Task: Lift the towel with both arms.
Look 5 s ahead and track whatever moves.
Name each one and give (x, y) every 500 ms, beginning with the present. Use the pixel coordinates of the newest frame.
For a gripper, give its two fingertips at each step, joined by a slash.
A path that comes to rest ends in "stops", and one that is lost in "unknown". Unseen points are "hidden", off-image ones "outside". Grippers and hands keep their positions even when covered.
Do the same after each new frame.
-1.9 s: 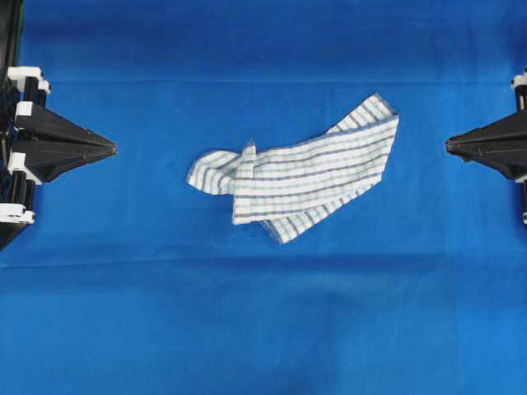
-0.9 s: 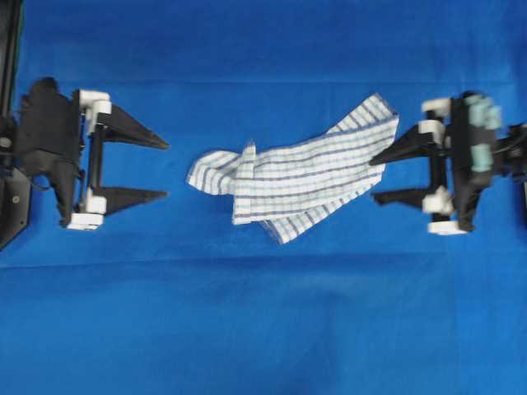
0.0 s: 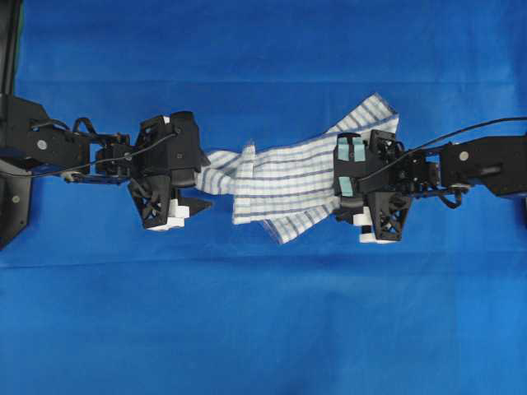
white towel with blue stripes: (298, 171) (299, 170) (275, 161) (252, 122) (244, 90) (246, 86) (267, 124) (271, 132) stops
robot's left gripper: (214, 160)/(215, 208) (216, 180)/(216, 184) (206, 164)/(206, 168) (169, 111)/(170, 116) (141, 71)/(142, 77) (135, 26)/(142, 90) (142, 32)/(150, 107) (194, 98)/(200, 156) (217, 125)/(223, 175) (233, 134)/(240, 181) (228, 161)/(228, 166)
robot's right gripper: (335, 221)/(334, 176) (330, 200)/(330, 183) (324, 183)/(324, 164) (310, 107)/(313, 85) (303, 53)/(308, 26) (303, 49)/outside (307, 69)/outside (324, 133)/(335, 79) (319, 161)/(327, 114) (314, 162)/(323, 119) (317, 147)/(320, 130)

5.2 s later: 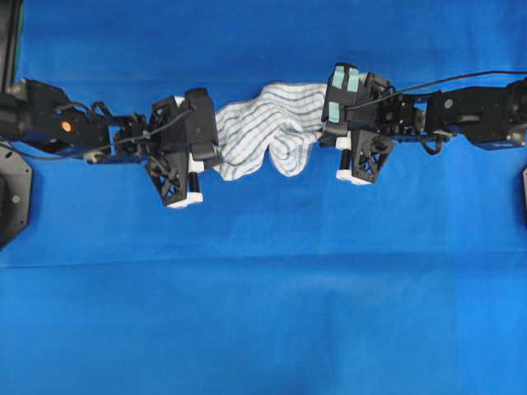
white towel with blue stripes: (272, 128) (267, 110) (261, 89) (252, 60) (250, 58) (257, 91) (264, 124) (267, 138) stops
robot's left gripper: (226, 157)/(227, 161) (212, 129)/(213, 133) (154, 70)/(155, 75) (97, 27)/(98, 33) (91, 12)/(92, 18) outside/(103, 56) (123, 28)/(135, 101) (181, 79)/(192, 138) (203, 109)/(213, 160) (218, 120)/(227, 168) (220, 136)/(221, 145)
robot's right gripper: (319, 145)/(322, 129) (322, 114)/(326, 95) (337, 58)/(343, 34) (354, 3)/outside outside (348, 16)/outside (347, 71)/(363, 1) (334, 160)/(342, 105) (315, 205)/(320, 157) (306, 217)/(312, 173) (305, 204)/(307, 185)

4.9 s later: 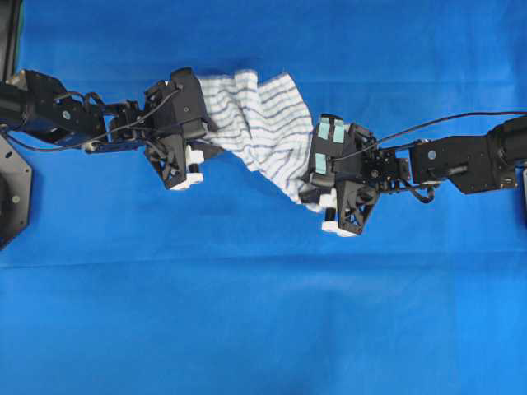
white towel with blue stripes: (267, 137) (268, 135) (258, 121) (252, 79) (250, 49) (256, 70) (268, 118) (273, 134) stops
robot's left gripper: (219, 129)/(224, 152) (219, 135)/(220, 139) (197, 109)/(198, 114) (155, 66)/(156, 72) (133, 44)/(134, 51) (135, 42)/(136, 50) (129, 3)/(140, 85) (164, 54)/(170, 128) (225, 132)/(226, 192) (247, 163)/(250, 215) (252, 173)/(254, 218)
robot's right gripper: (304, 212)/(308, 178) (306, 198)/(309, 181) (321, 134)/(326, 115) (347, 57)/(354, 34) (369, 15)/outside (369, 16)/outside (361, 40)/outside (358, 78)/(379, 8) (347, 158)/(360, 102) (340, 186)/(349, 138) (341, 180)/(350, 138)

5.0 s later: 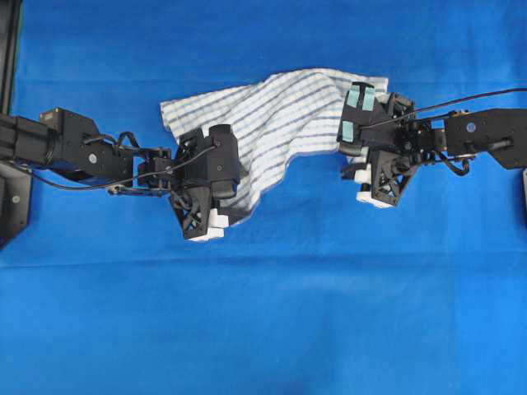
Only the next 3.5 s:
white towel with blue stripes: (273, 134) (271, 132) (269, 128) (268, 116) (240, 73) (234, 84) (245, 130) (248, 133)
robot's left gripper: (252, 173)/(254, 217) (248, 194)/(248, 198) (235, 170)/(235, 175) (180, 114)/(181, 120) (107, 27)/(108, 33) (108, 25)/(109, 32) outside/(116, 60) (109, 4)/(122, 82)
robot's right gripper: (341, 180)/(350, 139) (345, 162)/(348, 149) (343, 133)/(347, 119) (359, 68)/(365, 50) (367, 2)/outside outside (364, 20)/outside (363, 39)/outside

